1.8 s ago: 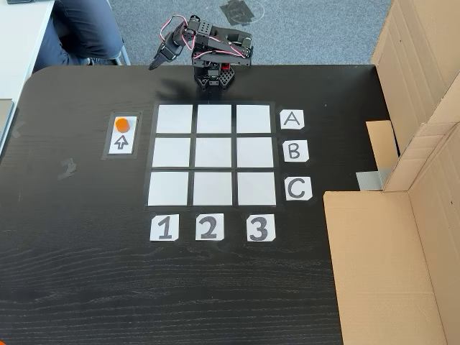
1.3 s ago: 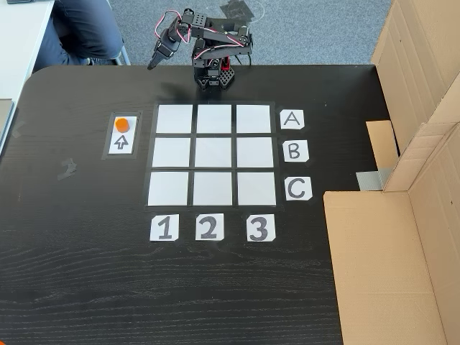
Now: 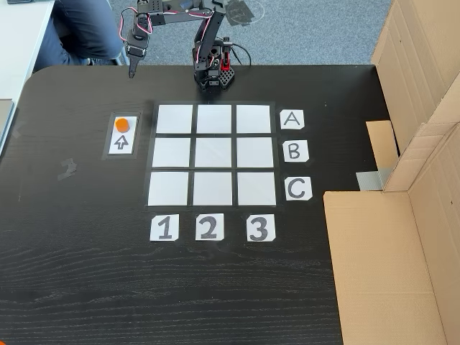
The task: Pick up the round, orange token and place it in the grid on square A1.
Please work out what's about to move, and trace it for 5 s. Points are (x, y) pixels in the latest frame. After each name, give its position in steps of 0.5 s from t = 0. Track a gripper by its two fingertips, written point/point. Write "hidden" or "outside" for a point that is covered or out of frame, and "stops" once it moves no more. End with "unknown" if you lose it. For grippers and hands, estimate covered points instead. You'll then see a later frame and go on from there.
round orange token: (122, 125) (122, 125) (122, 125) (122, 125) (122, 125) (122, 125) (122, 125) (122, 125) (121, 124) (121, 122) (116, 111)
gripper: (133, 66)/(131, 76) (124, 75)/(123, 87) (121, 90)/(120, 104) (120, 104)/(121, 119) (121, 113)/(122, 128) (123, 118)/(124, 133) (120, 119)/(120, 133) (121, 120)/(121, 132) (122, 122)/(123, 133) (122, 122)/(123, 130) (118, 112)/(119, 120)

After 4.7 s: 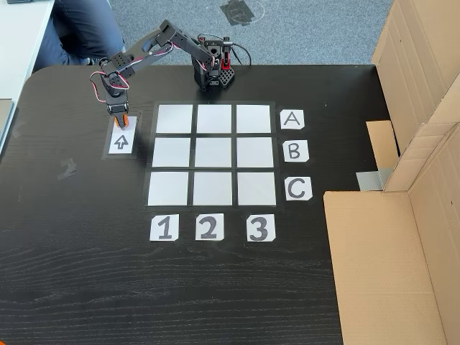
round orange token: (121, 121) (113, 104) (121, 89) (148, 89) (168, 93) (174, 98) (173, 105) (173, 110) stops
gripper: (122, 120)/(123, 128) (114, 105)/(114, 113) (118, 88)/(119, 95) (149, 87)/(153, 94) (168, 93)/(172, 100) (174, 98)/(178, 104) (172, 105)/(176, 112) (171, 110)/(175, 116) (172, 111)/(176, 118) (171, 112)/(176, 119) (171, 111)/(177, 122)

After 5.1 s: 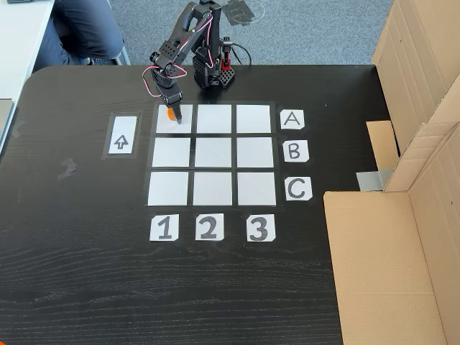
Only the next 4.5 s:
gripper: (171, 111)/(178, 123) (162, 110)/(170, 125) (136, 101)/(142, 116) (116, 58)/(117, 71) (132, 29)/(130, 40) (145, 38)/(141, 44) (150, 44)/(149, 47) (152, 47)/(152, 47) stops

